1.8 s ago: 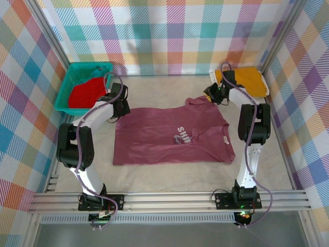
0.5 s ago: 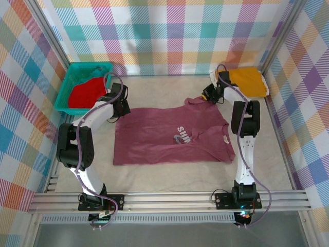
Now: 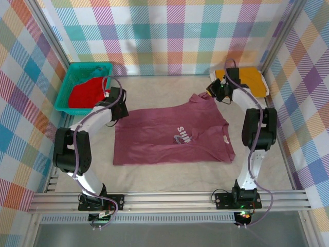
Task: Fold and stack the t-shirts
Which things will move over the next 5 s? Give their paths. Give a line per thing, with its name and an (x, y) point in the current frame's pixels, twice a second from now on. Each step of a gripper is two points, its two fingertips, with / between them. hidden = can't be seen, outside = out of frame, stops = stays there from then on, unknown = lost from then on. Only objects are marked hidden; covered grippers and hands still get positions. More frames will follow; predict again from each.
maroon t-shirt: (174, 133) (175, 137) (173, 135) (173, 135) (173, 139) (173, 143) (173, 145) (173, 145) (173, 144) (174, 142) (175, 141)
robot's left gripper: (118, 113)/(118, 113) (115, 121)/(115, 121) (114, 114)/(114, 114) (113, 111)/(114, 111) (111, 118)/(111, 118) (107, 132)/(112, 131) (110, 127)/(116, 126) (120, 127)/(127, 127) (110, 133)/(119, 130) (108, 138)/(117, 134) (109, 138)/(118, 134)
robot's right gripper: (207, 90)/(207, 91) (210, 101)/(210, 101) (216, 96)/(216, 96) (216, 96)/(217, 96) (219, 108)/(219, 108) (217, 123)/(219, 125) (216, 119)/(219, 122) (208, 114)/(213, 117) (206, 115)/(208, 116) (216, 110)/(216, 110) (218, 106)/(222, 111)

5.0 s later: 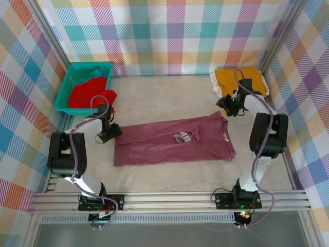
maroon t-shirt: (175, 141) (175, 141) (175, 142) (165, 141) (162, 140) stops
robot's left gripper: (109, 138)/(118, 134) (117, 124)/(125, 121) (117, 133)/(124, 129) (121, 163)/(127, 160) (127, 144)/(133, 141) (133, 141)/(139, 140) stops
robot's right gripper: (218, 106)/(222, 111) (211, 121)/(213, 123) (212, 128)/(214, 130) (183, 104)/(186, 105) (195, 104)/(199, 107) (193, 108)/(197, 112) (192, 108)/(195, 112) (192, 109)/(193, 109) (194, 100)/(195, 100) (198, 101)/(198, 102) (199, 109)/(201, 111)

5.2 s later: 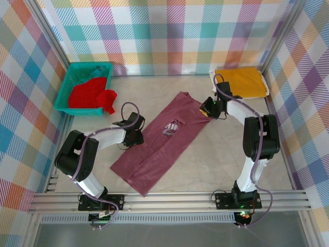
maroon t-shirt: (162, 141) (162, 141) (162, 136) (161, 131) (163, 128) (170, 128) (174, 128) stops
robot's left gripper: (132, 142)/(138, 140) (132, 141)/(138, 140) (129, 134)/(136, 132) (130, 141)/(136, 140) (135, 142)/(140, 141) (150, 154)/(156, 154) (142, 155)/(150, 154) (150, 171)/(158, 170) (154, 175)/(162, 174) (154, 175)/(159, 174) (155, 171)/(156, 171)
robot's right gripper: (200, 110)/(202, 112) (191, 118)/(192, 118) (181, 103)/(181, 103) (179, 105)/(181, 106) (177, 125)/(178, 125) (190, 119)/(191, 119) (185, 120)/(188, 122) (192, 143)/(196, 146) (191, 143)/(195, 145) (191, 143)/(195, 145) (194, 156)/(198, 158)

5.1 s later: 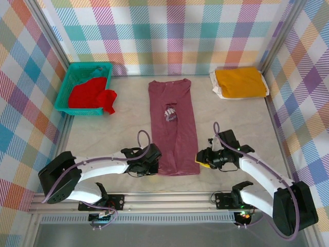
maroon t-shirt: (174, 128) (173, 128) (173, 128) (172, 128) (172, 126) (172, 120) (172, 117) stops
robot's left gripper: (154, 170)/(154, 170) (150, 171)/(150, 171) (151, 170)/(152, 170) (151, 172)/(151, 172) (151, 179)/(152, 179) (149, 152)/(149, 152) (148, 133)/(148, 133) (149, 118)/(149, 118) (144, 104)/(152, 103) (153, 128)/(157, 128) (150, 138)/(154, 138)
robot's right gripper: (195, 160)/(200, 163) (193, 168)/(199, 171) (190, 170)/(194, 173) (192, 171)/(192, 172) (193, 177)/(194, 177) (190, 154)/(191, 154) (190, 130)/(191, 130) (189, 118)/(189, 118) (190, 101)/(193, 104) (187, 124)/(187, 124) (187, 139)/(187, 139)

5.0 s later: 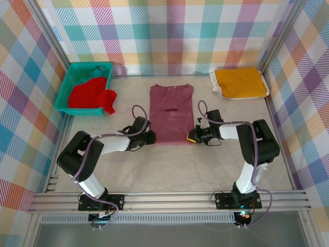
maroon t-shirt: (172, 115) (171, 121) (171, 121) (171, 121) (171, 121) (171, 121) (171, 123) (171, 126) (171, 129) (171, 125) (172, 121)
robot's left gripper: (150, 138)/(154, 137) (141, 144)/(147, 143) (144, 151)/(152, 149) (149, 151)/(156, 149) (149, 149)/(149, 149) (149, 149)/(149, 149) (149, 148)/(149, 148) (149, 147)/(150, 147) (151, 159)/(151, 159) (151, 153)/(151, 153) (150, 115)/(150, 115)
robot's right gripper: (187, 138)/(187, 139) (188, 142)/(190, 143) (187, 140)/(191, 142) (187, 139)/(191, 142) (188, 141)/(193, 144) (189, 146)/(194, 150) (187, 150)/(192, 153) (188, 148)/(188, 148) (192, 156)/(192, 156) (198, 149)/(198, 149) (195, 117)/(195, 117)

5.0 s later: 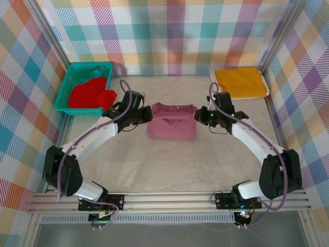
maroon t-shirt: (172, 121) (173, 119) (173, 120) (172, 124) (172, 129) (172, 131) (172, 131) (172, 131) (172, 131) (171, 130) (169, 129)
robot's left gripper: (150, 115)/(150, 115) (150, 103)/(150, 102) (145, 98)/(153, 96) (152, 121)/(158, 120) (149, 132)/(155, 131) (149, 124)/(156, 123) (152, 123)/(158, 122) (149, 126)/(157, 125) (147, 132)/(154, 132) stops
robot's right gripper: (195, 116)/(195, 116) (195, 106)/(195, 106) (199, 95)/(202, 97) (185, 114)/(186, 114) (185, 125)/(185, 125) (182, 111)/(183, 112) (185, 112)/(186, 112) (190, 113)/(195, 116) (190, 129)/(197, 132) (188, 131)/(194, 134) (182, 128)/(182, 128)

